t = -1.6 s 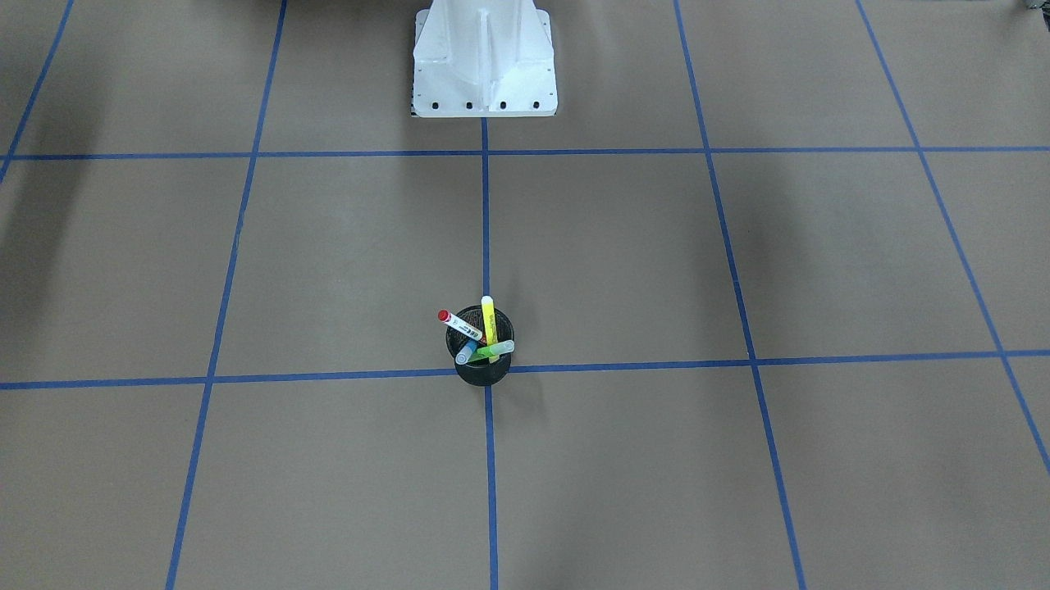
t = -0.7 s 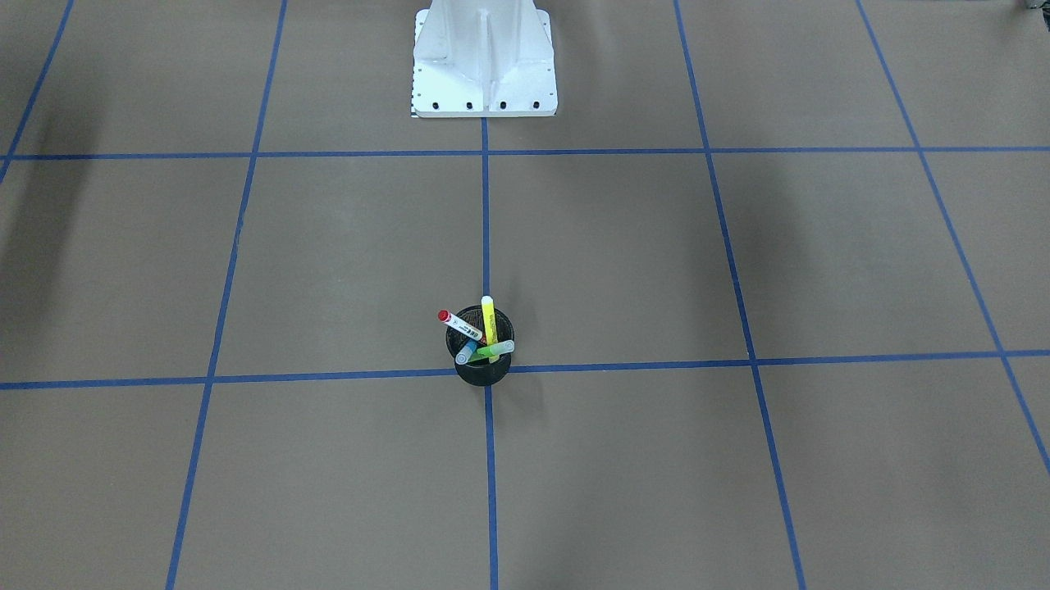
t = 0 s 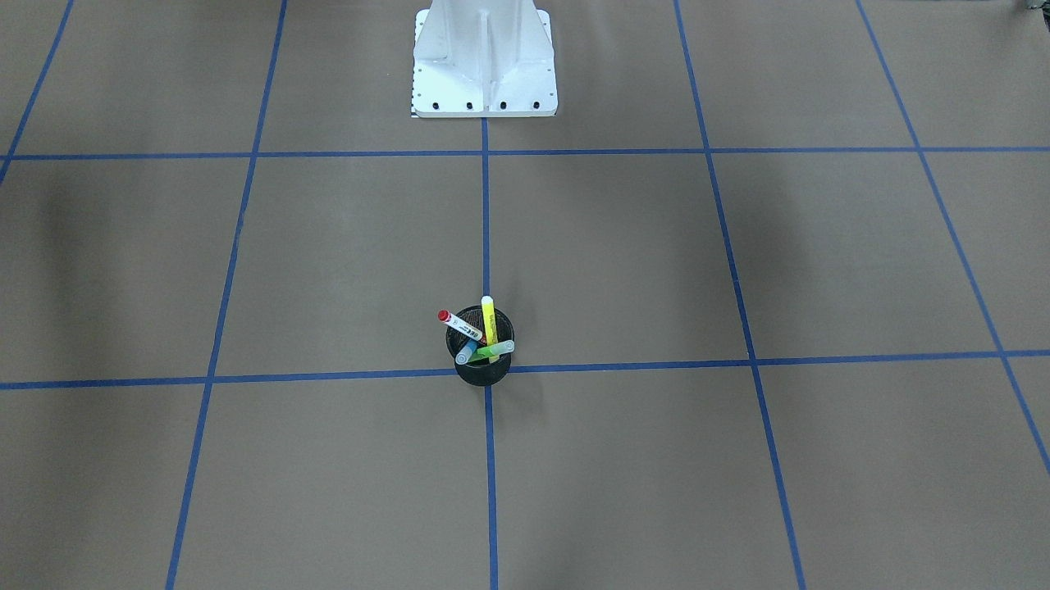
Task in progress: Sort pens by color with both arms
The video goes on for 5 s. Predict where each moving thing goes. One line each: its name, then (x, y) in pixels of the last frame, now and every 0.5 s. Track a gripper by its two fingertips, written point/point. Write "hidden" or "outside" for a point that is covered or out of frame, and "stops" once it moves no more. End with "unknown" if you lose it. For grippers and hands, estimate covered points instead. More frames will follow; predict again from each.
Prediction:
robot's left gripper: outside outside (1044, 301)/(980, 310) (984, 304)/(921, 314) (898, 291)/(836, 301) (840, 282)/(779, 291) (822, 275)/(759, 282) (817, 273)/(754, 279) (812, 272)/(749, 277) stops
robot's right gripper: outside outside (159, 336)/(84, 308) (302, 345)/(227, 312) (422, 357)/(347, 326) (481, 364)/(414, 346) (473, 353)/(423, 338) (485, 345)/(440, 334) (480, 347)/(443, 339) (477, 350)/(443, 343) (473, 354)/(440, 349)

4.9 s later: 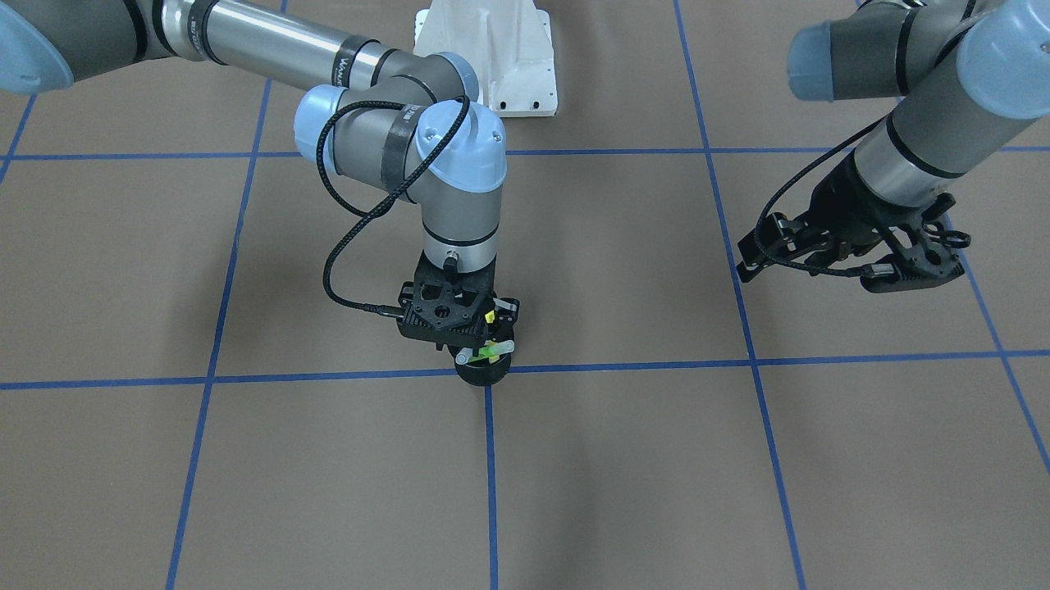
blue pen: (471, 347) (471, 347) (471, 347) (471, 347) (471, 347) hidden hidden hidden (326, 375) (344, 409) (361, 444)
robot's left gripper: (806, 272)/(743, 276) (803, 272)/(739, 276) (802, 271)/(739, 275) (802, 270)/(738, 274) (802, 270)/(738, 273) (781, 269)/(718, 274) (697, 279)/(637, 300) (616, 281)/(565, 321) (533, 264)/(494, 314) (493, 270)/(461, 319) (477, 288)/(451, 334)
robot's right gripper: (474, 353)/(441, 348) (474, 359)/(443, 354) (478, 359)/(449, 355) (473, 357)/(458, 355) (473, 354)/(460, 353) (453, 366)/(440, 364) (377, 388)/(362, 386) (312, 381)/(297, 379) (335, 424)/(320, 424) (351, 453)/(335, 454) (359, 468)/(344, 468)

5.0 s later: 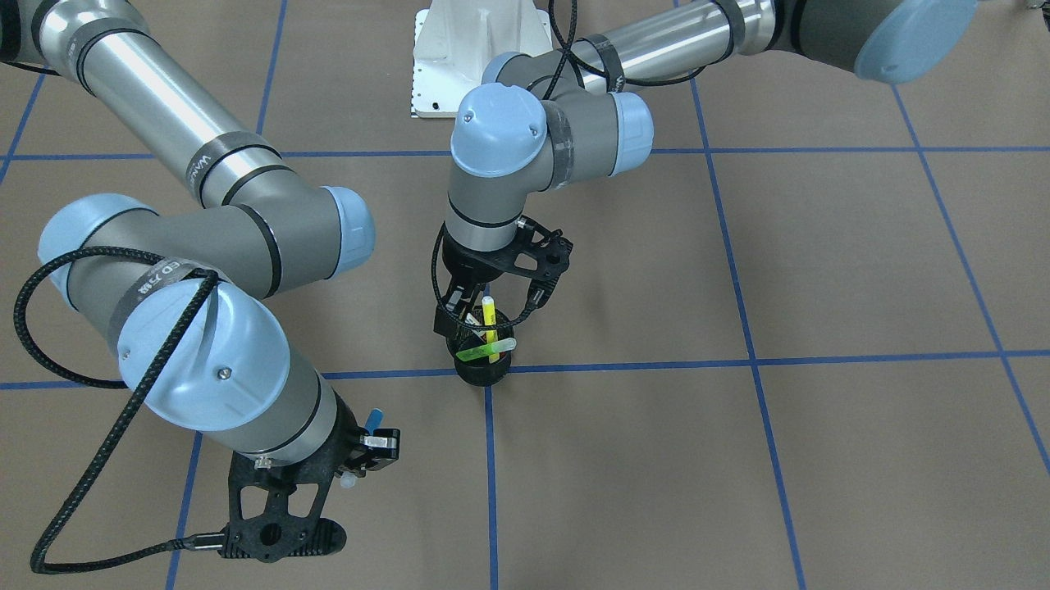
blue pen: (363, 446) (380, 457) (397, 469) (412, 479) stops
red and white marker: (472, 325) (473, 324) (474, 323) (474, 323) (476, 323) (471, 308) (466, 292) (461, 342) (457, 397) (457, 464) (451, 485)
robot's left gripper: (477, 288)/(451, 334) (467, 294)/(448, 327) (459, 296)/(448, 316) (454, 298)/(448, 306) (455, 297)/(449, 306) (453, 289)/(447, 297) (440, 252)/(434, 261) (446, 261)/(435, 267) (446, 350)/(433, 353) (443, 433)/(429, 436) (447, 438)/(433, 441)
robot's right gripper: (360, 468)/(345, 469) (392, 464)/(378, 465) (401, 461)/(383, 462) (404, 473)/(341, 476) (268, 483)/(178, 476) outside outside outside outside outside outside

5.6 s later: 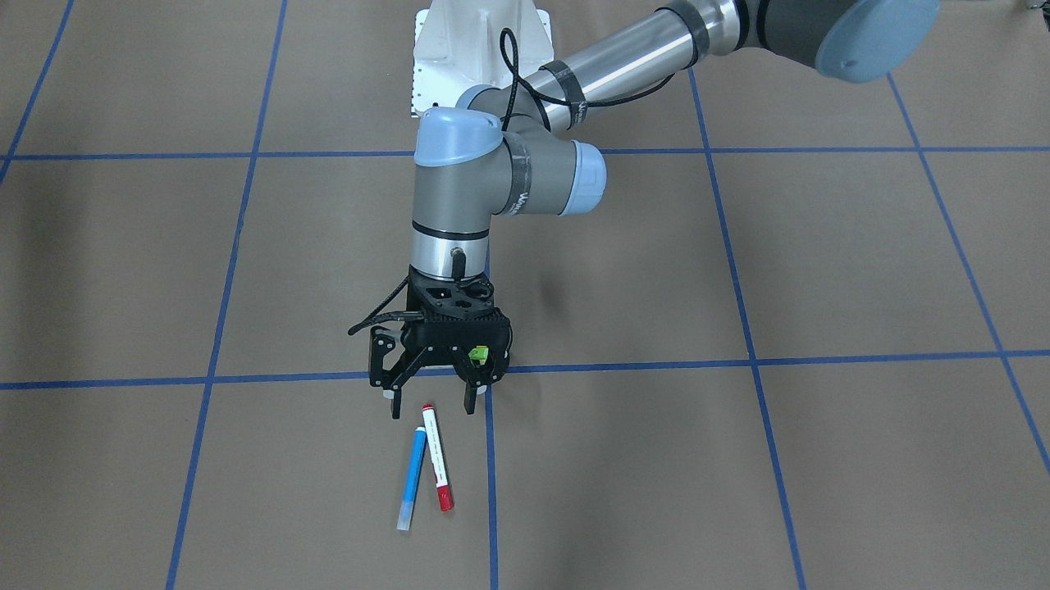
robot's left gripper: (467, 408)/(399, 409) (521, 377)/(443, 376) (693, 314)/(622, 314) (849, 275)/(783, 277) (941, 270)/(877, 270) (1015, 270)/(950, 266) outside/(994, 266) stops
robot's right gripper: outside outside outside outside outside (104, 296)/(21, 281) (365, 287)/(284, 304) (482, 328)/(410, 353) (503, 337)/(445, 357) (514, 325)/(464, 344) (509, 321)/(466, 337)

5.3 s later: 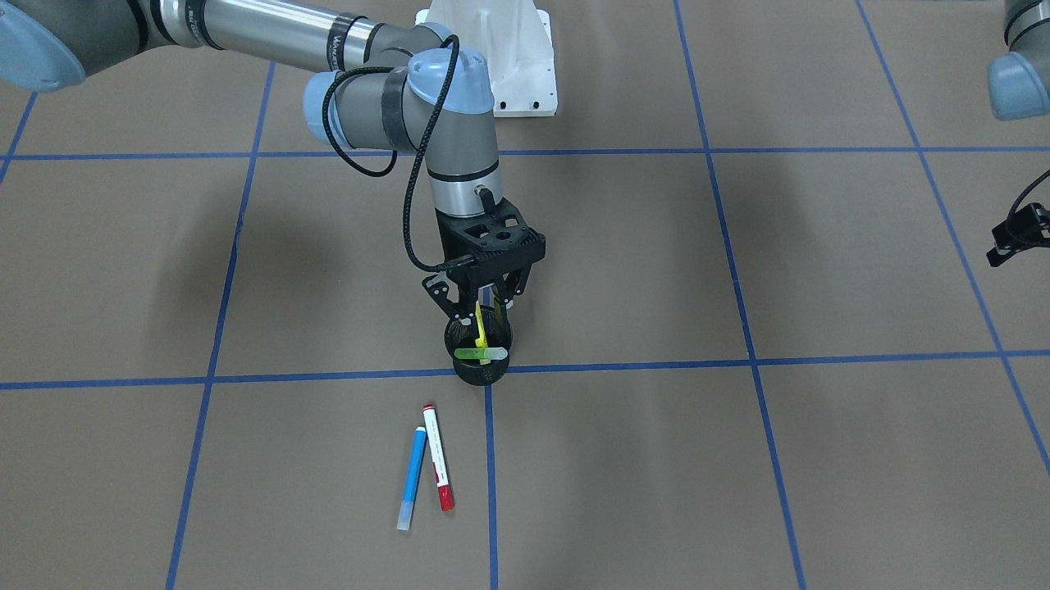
robot's right gripper: (500, 327)/(474, 338) (507, 334)/(483, 345) (513, 342)/(489, 353) (516, 350)/(493, 362) (519, 348)/(495, 361) (514, 347)/(490, 360) (507, 348)/(485, 360) (505, 350)/(486, 360) (502, 350)/(482, 361) (501, 353)/(481, 363) (496, 360)/(476, 370)

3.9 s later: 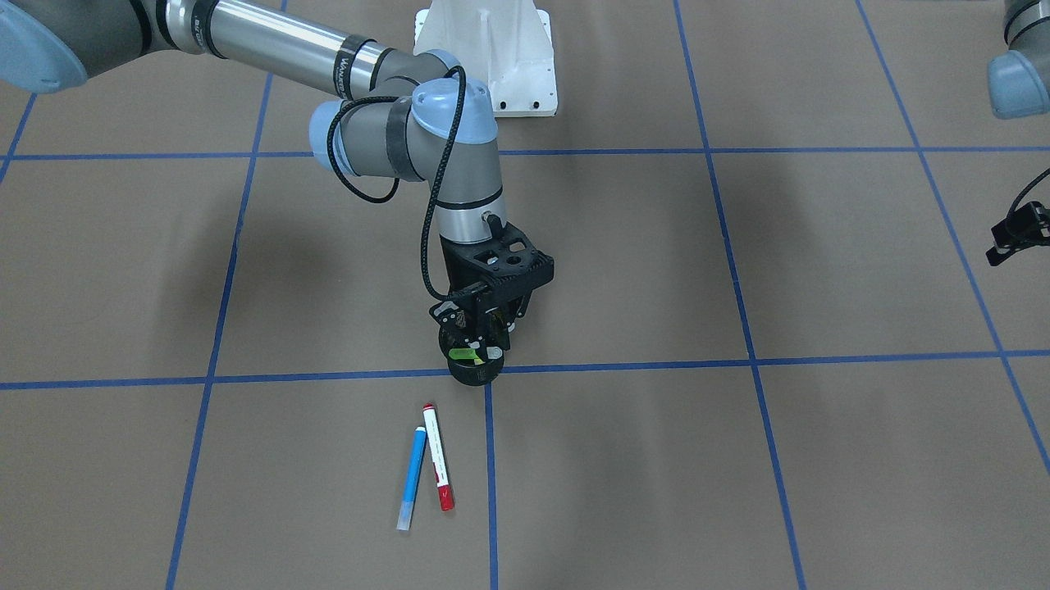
green highlighter: (476, 354) (474, 355) (472, 355) (470, 356) (466, 357) (469, 352) (472, 347) (462, 363) (469, 405) (487, 441) hidden
robot's right gripper: (502, 350)/(482, 361) (501, 352)/(481, 362) (498, 358)/(478, 368) (490, 365)/(469, 376) (482, 369)/(471, 375) (487, 364)/(476, 369) (506, 350)/(495, 356) (478, 369)/(464, 375) (487, 436)/(470, 444) (499, 463)/(484, 470) (471, 458)/(457, 463)

